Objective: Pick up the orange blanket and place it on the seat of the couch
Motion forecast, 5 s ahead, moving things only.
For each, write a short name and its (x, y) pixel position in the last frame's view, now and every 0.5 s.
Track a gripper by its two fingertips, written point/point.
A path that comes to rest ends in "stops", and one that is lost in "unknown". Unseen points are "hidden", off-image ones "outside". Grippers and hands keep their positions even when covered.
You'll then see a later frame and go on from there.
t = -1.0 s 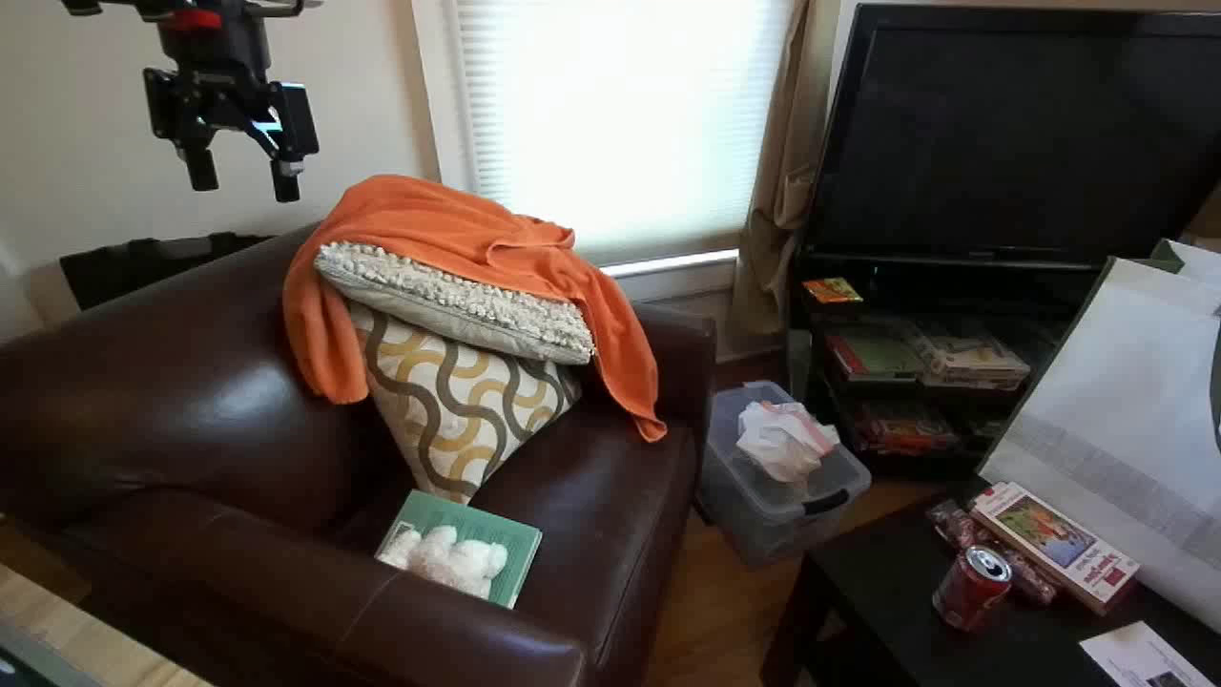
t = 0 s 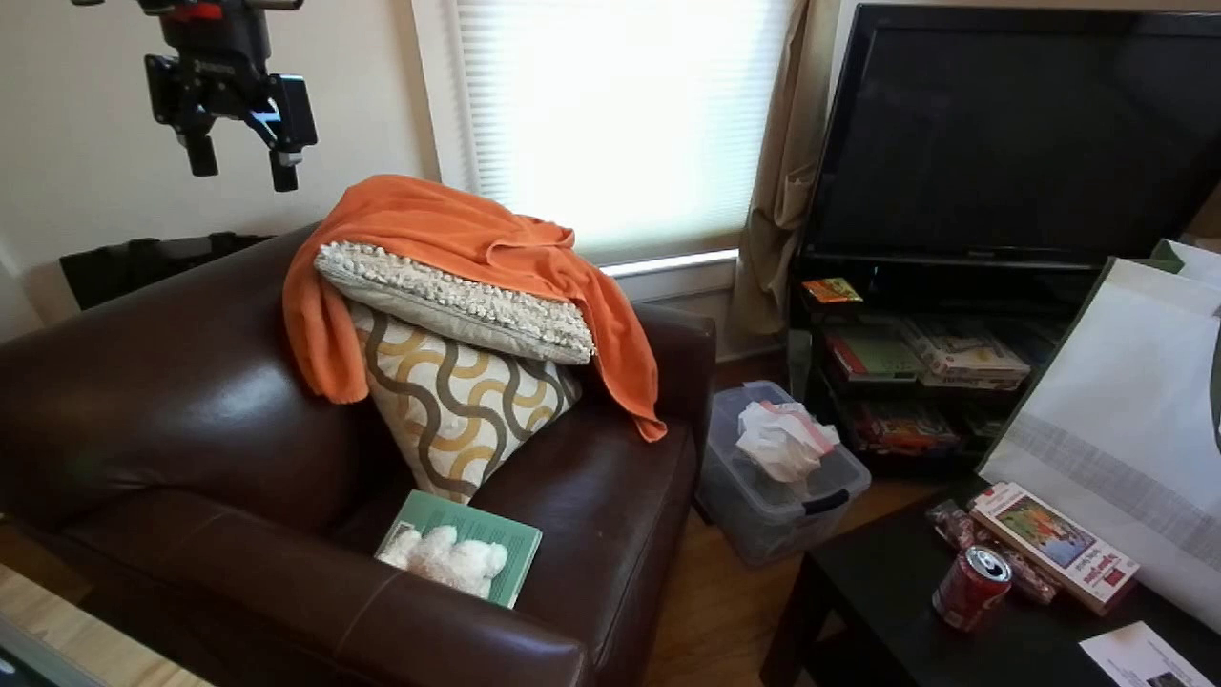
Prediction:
orange blanket: (458, 261) (458, 261) (458, 261) (458, 261) (458, 261) (458, 261) (458, 261) (441, 253) (421, 244) (400, 234) (362, 223)
gripper: (287, 190)/(211, 178) (332, 108)/(274, 78) (405, 136)/(374, 104) (436, 190)/(418, 163) (435, 226)/(421, 203) (439, 231)/(424, 208) (440, 239)/(430, 226) (431, 219)/(430, 218) (395, 179)/(393, 178) (302, 100)/(298, 99) (268, 80)/(264, 79)

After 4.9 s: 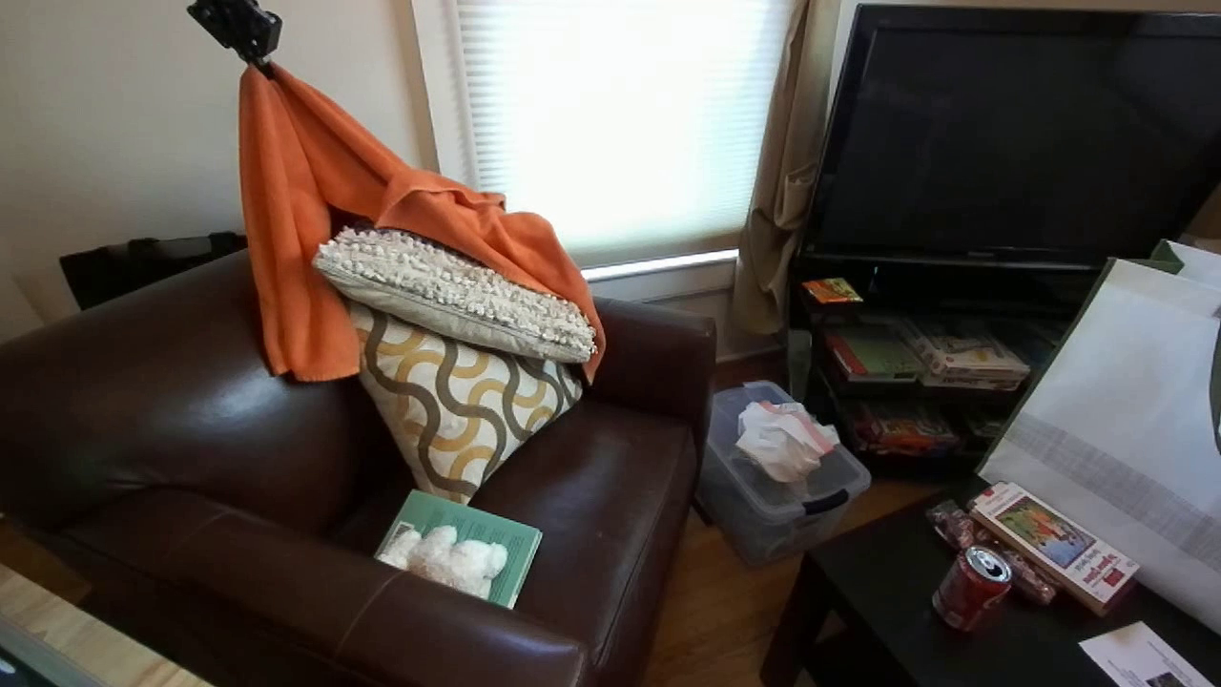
orange blanket: (370, 225) (313, 206) (268, 192) (256, 191) (265, 198) (276, 245) (288, 329) (302, 363) (323, 380) (346, 395) (369, 410)
gripper: (268, 79)/(265, 78) (168, 55)/(163, 54) outside (163, 7)/(160, 6) (163, 14)/(159, 14) (232, 101)/(230, 102) (186, 155)/(187, 156) (202, 178)/(204, 179) (224, 371)/(230, 372) (246, 342)/(253, 342) (258, 176)/(260, 176)

